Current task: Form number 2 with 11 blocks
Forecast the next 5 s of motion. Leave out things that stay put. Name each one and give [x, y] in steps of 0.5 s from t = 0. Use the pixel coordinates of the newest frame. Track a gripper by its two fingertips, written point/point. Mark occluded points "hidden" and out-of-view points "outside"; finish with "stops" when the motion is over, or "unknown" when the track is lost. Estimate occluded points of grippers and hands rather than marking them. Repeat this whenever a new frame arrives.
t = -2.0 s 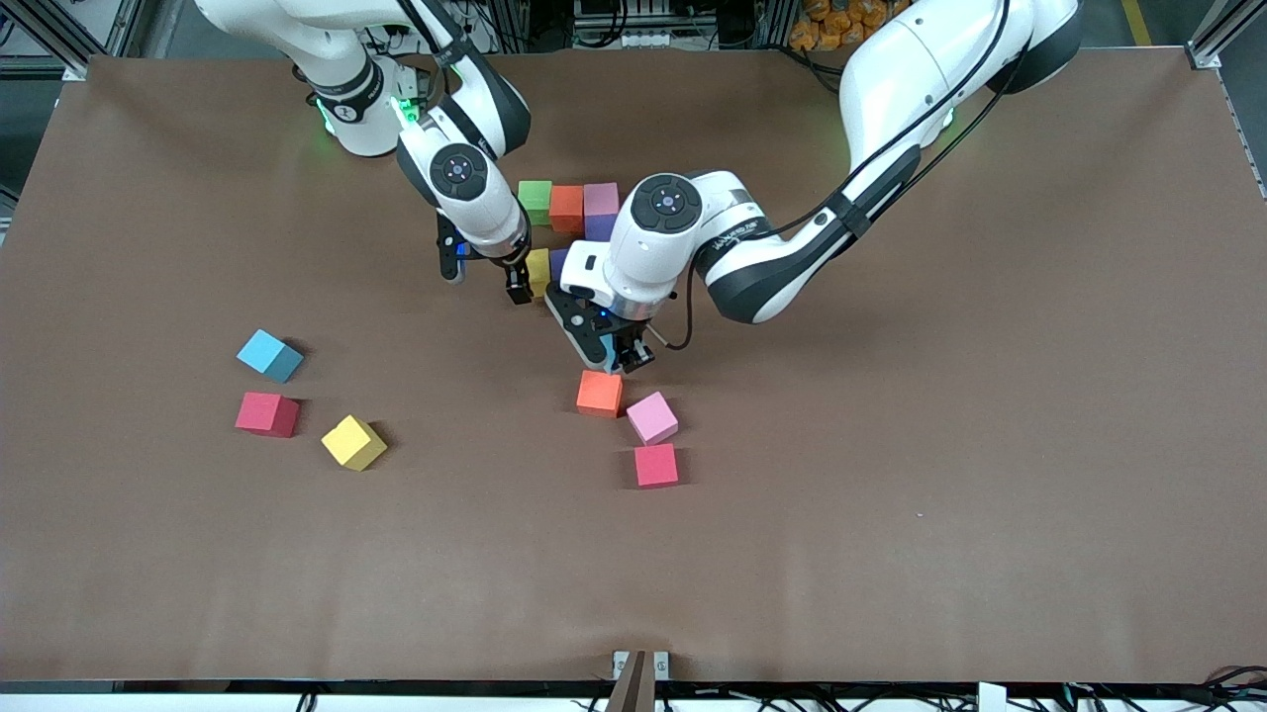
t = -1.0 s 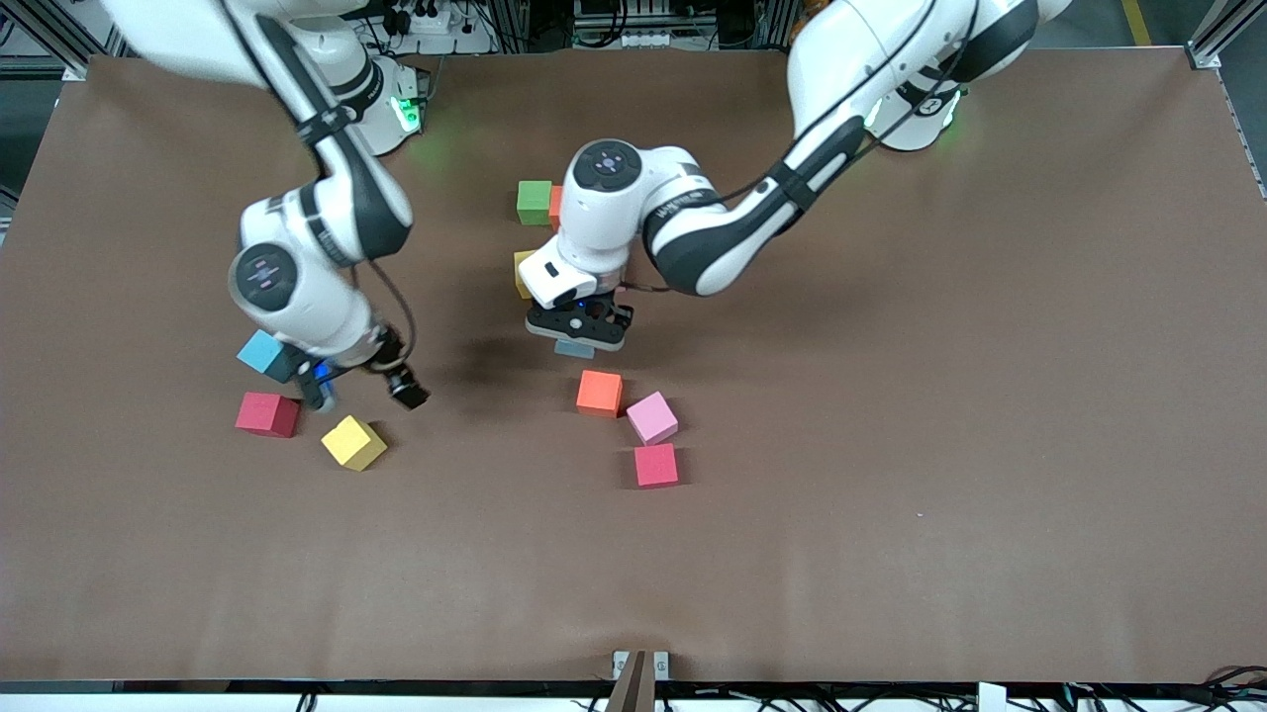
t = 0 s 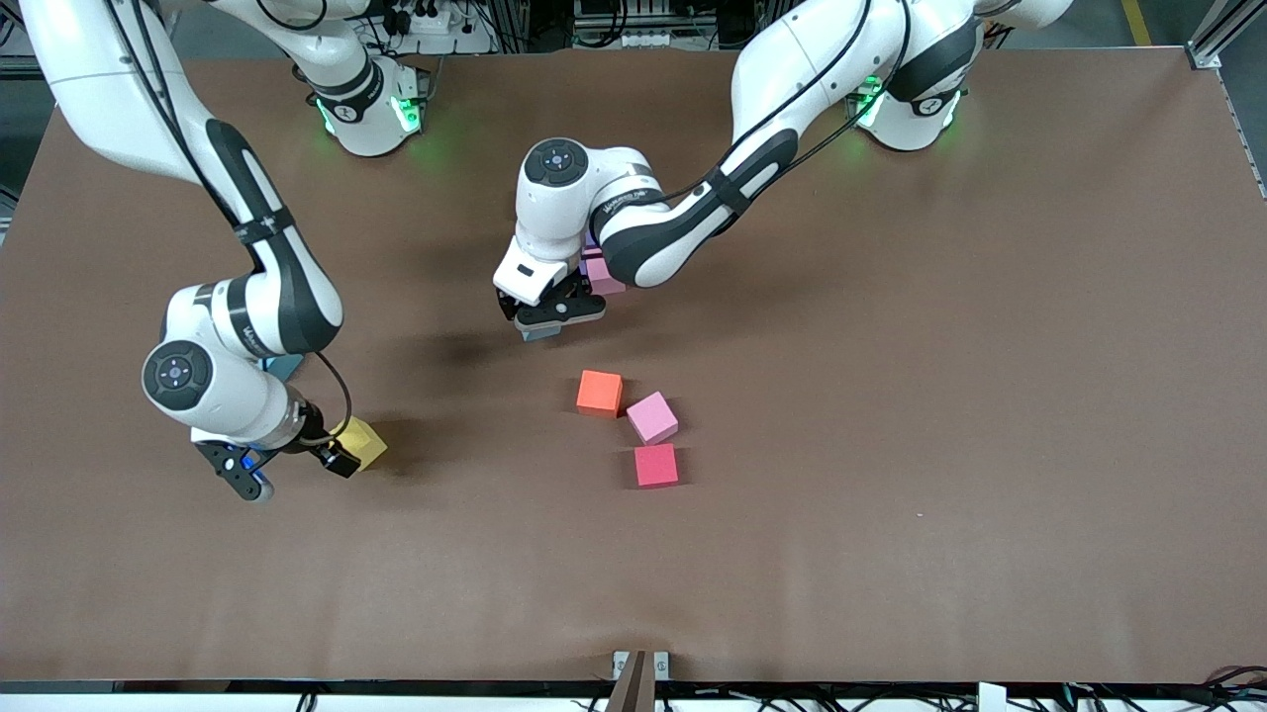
yellow block: [354, 443] [354, 443] [354, 443] [354, 443] [362, 447] [375, 459] [406, 457] stops
robot's right gripper: [318, 427]/[354, 463] [317, 435]/[355, 468] [326, 434]/[364, 465] [337, 435]/[365, 457] [341, 445]/[371, 453] [357, 464]/[388, 456] [385, 462]/[415, 450] stops

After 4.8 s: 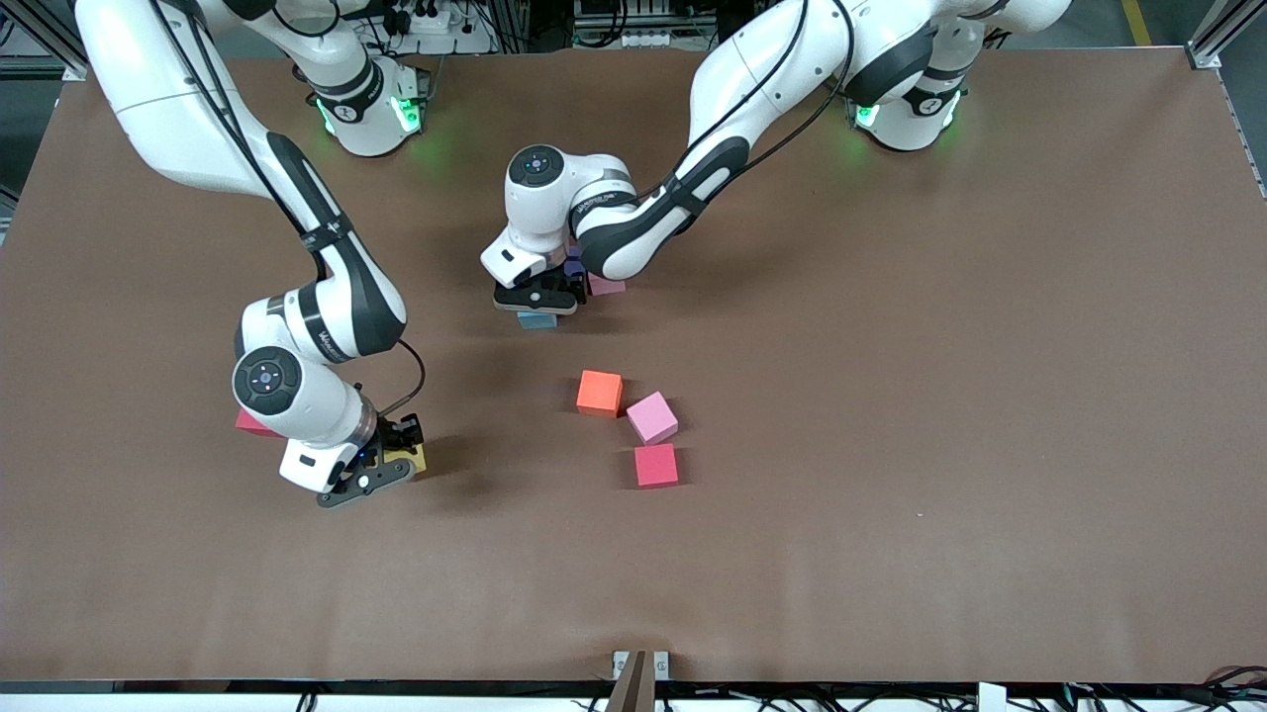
yellow block: [402, 457] [408, 455] [422, 449] [467, 424] [524, 382] [538, 362] [540, 347] stops
robot's left gripper: [516, 306]/[564, 309] [512, 305]/[561, 308] [509, 297]/[562, 299] [554, 322]/[611, 325] [672, 366]/[733, 369] [730, 386]/[791, 382] [740, 385]/[800, 384] [731, 382]/[789, 383] [710, 378]/[765, 381] stops
robot's right gripper: [381, 463]/[411, 451] [387, 461]/[417, 448] [403, 454]/[434, 444] [448, 426]/[479, 420] [509, 385]/[539, 379] [523, 363]/[552, 356] [519, 353]/[548, 347] stops

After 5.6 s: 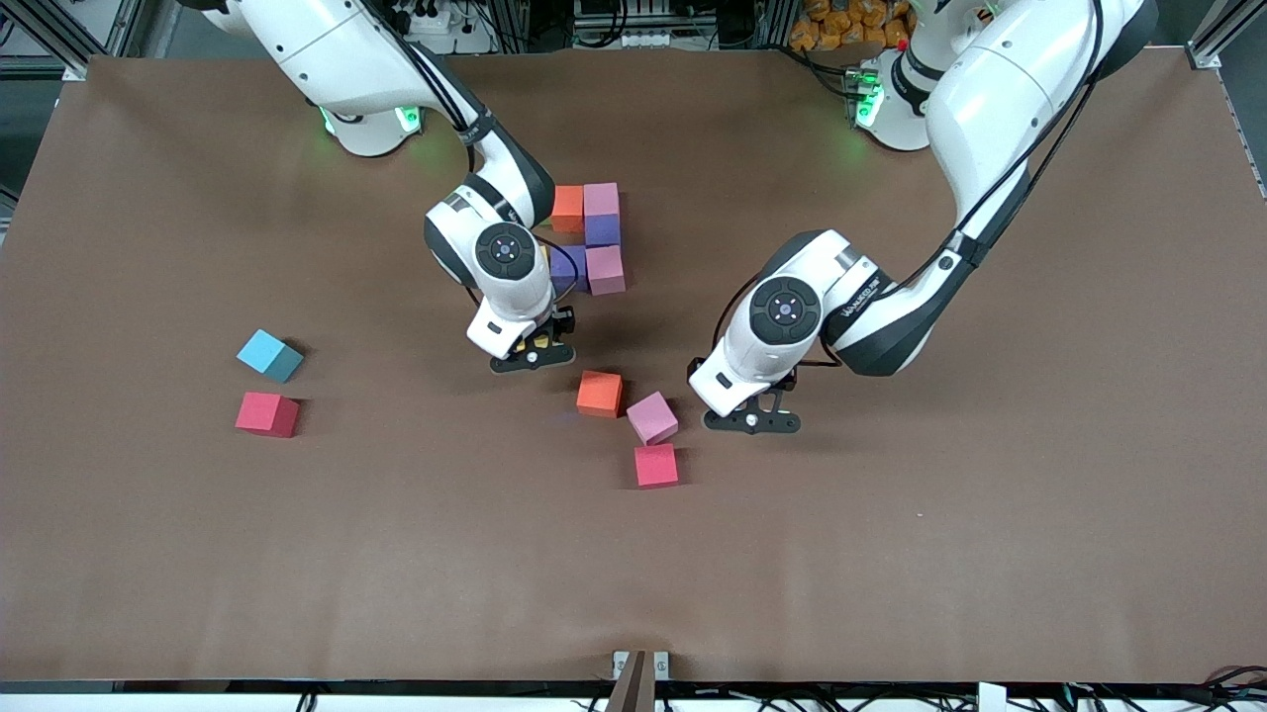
robot's left gripper: [706, 385]/[762, 387] [705, 385]/[761, 388] [702, 388]/[759, 390] [701, 390]/[758, 392] [701, 394]/[758, 397] [713, 403]/[770, 404] [710, 409]/[767, 412] [634, 397]/[689, 392] [650, 412]/[706, 406] [627, 398]/[678, 379] [614, 394]/[635, 347]
robot's right gripper: [517, 344]/[553, 338] [510, 344]/[560, 335] [509, 344]/[559, 335] [507, 342]/[557, 333] [509, 347]/[559, 339] [514, 348]/[565, 343] [512, 363]/[565, 359] [538, 382]/[591, 385] [451, 425]/[504, 431] [327, 443]/[380, 453] [240, 434]/[293, 438]

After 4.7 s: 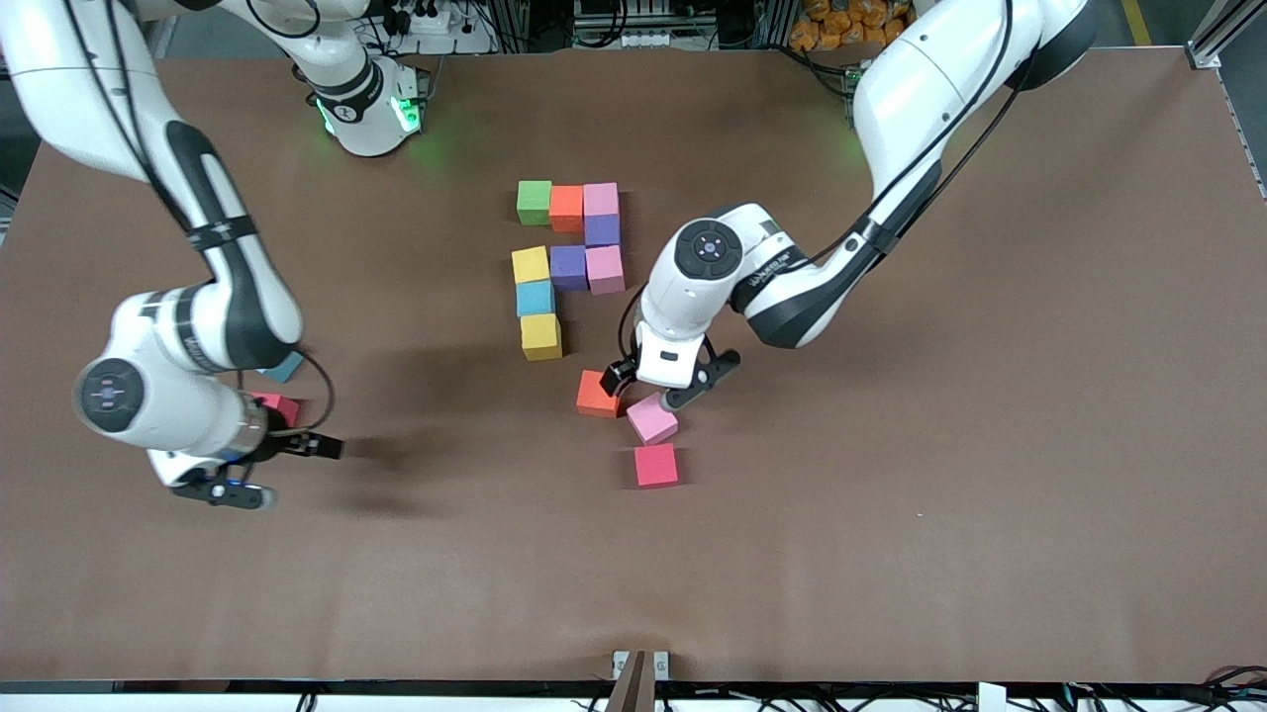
orange block: [600, 394] [600, 394] [600, 394] [600, 394] [599, 392] [598, 388] [597, 372] [595, 354] [593, 338] stops
robot's left gripper: [616, 391]/[658, 360] [608, 404]/[615, 353] [604, 410]/[603, 358] [602, 410]/[604, 360] [600, 411]/[605, 362] [599, 410]/[603, 368] [593, 398]/[595, 369] [589, 377]/[591, 348] [596, 353]/[596, 323] [593, 348]/[592, 319] [586, 345]/[586, 316]
robot's right gripper: [282, 443]/[335, 452] [232, 426]/[283, 428] [231, 416]/[282, 416] stops

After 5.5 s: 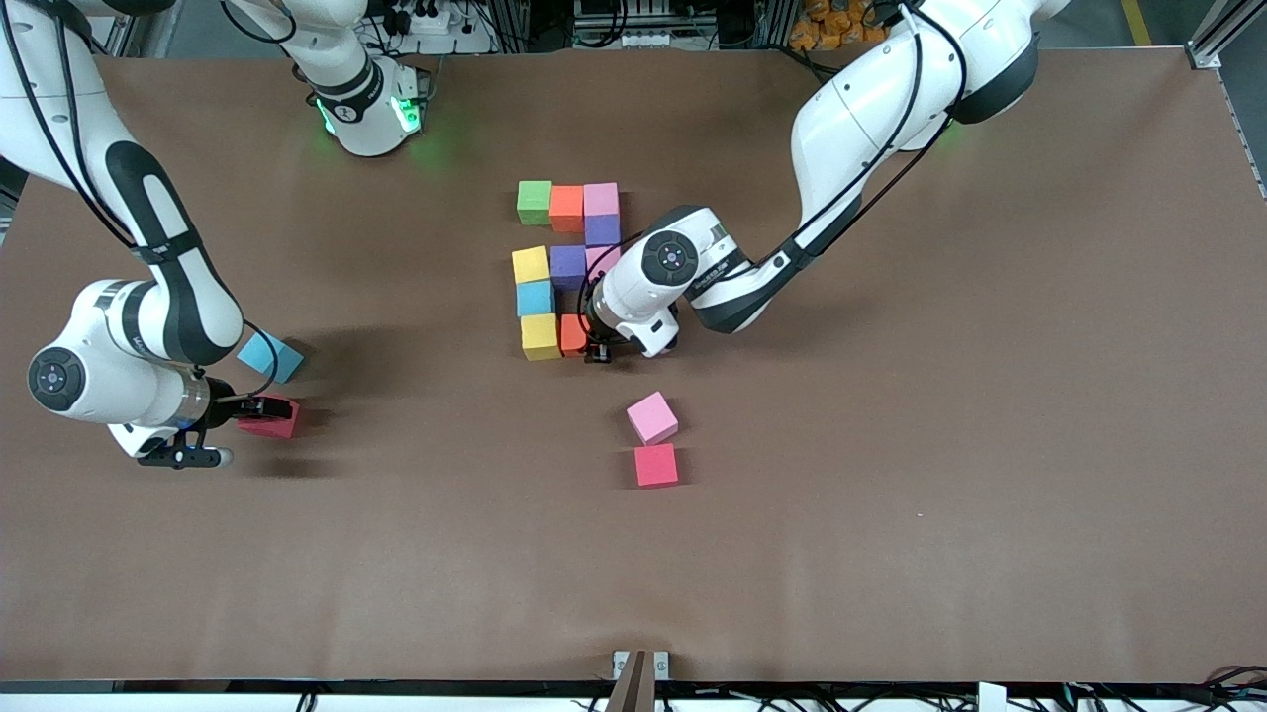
red block: [269, 415] [269, 415] [269, 415] [270, 416] [273, 417] [318, 429] [445, 415] [599, 326] [635, 315] [637, 323] [632, 329]
robot's left gripper: [582, 350]/[582, 321] [579, 350]/[579, 321] [579, 352]/[579, 320] [581, 359]/[580, 311] [578, 365]/[578, 316] [578, 344]/[580, 290] [694, 370]/[706, 308] [808, 417]/[834, 362] [857, 424]/[913, 391] [957, 426]/[1036, 417] [1031, 382]/[1121, 385]
robot's right gripper: [238, 412]/[287, 413] [238, 412]/[287, 413] [238, 413]/[287, 414] [248, 414]/[283, 414] [253, 417]/[284, 417] [296, 428]/[326, 427] [423, 415]/[455, 411] [575, 337]/[606, 331] [628, 296]/[658, 300] [629, 306]/[648, 330] [629, 308]/[639, 335]

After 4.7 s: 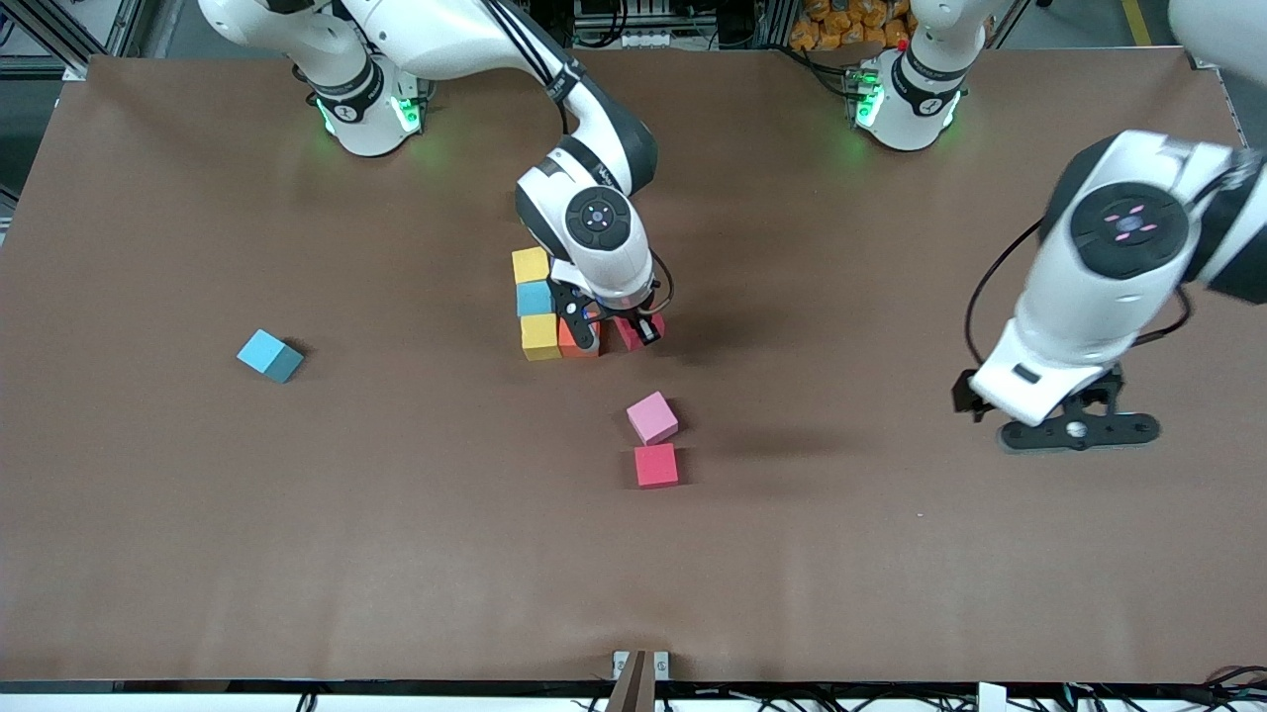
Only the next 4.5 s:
red block: [637, 326] [629, 330] [621, 330] [609, 332] [605, 336] stops
robot's left gripper: [983, 414]/[1067, 410] [1062, 359]/[1152, 363] [1077, 338]/[1173, 347] [1077, 337]/[1169, 346] [1113, 329]/[1204, 328] [1085, 324]/[1174, 321] [1084, 333]/[1164, 332] [1082, 330]/[1167, 337] [1088, 325]/[1175, 333] [1104, 316]/[1193, 323]
robot's right gripper: [633, 307]/[646, 333] [625, 312]/[633, 338] [617, 312]/[624, 339] [601, 312]/[608, 338] [600, 320]/[606, 346] [601, 323]/[606, 350] [597, 314]/[604, 358] [596, 314]/[605, 361] [572, 322]/[593, 368] [427, 355]/[472, 389]

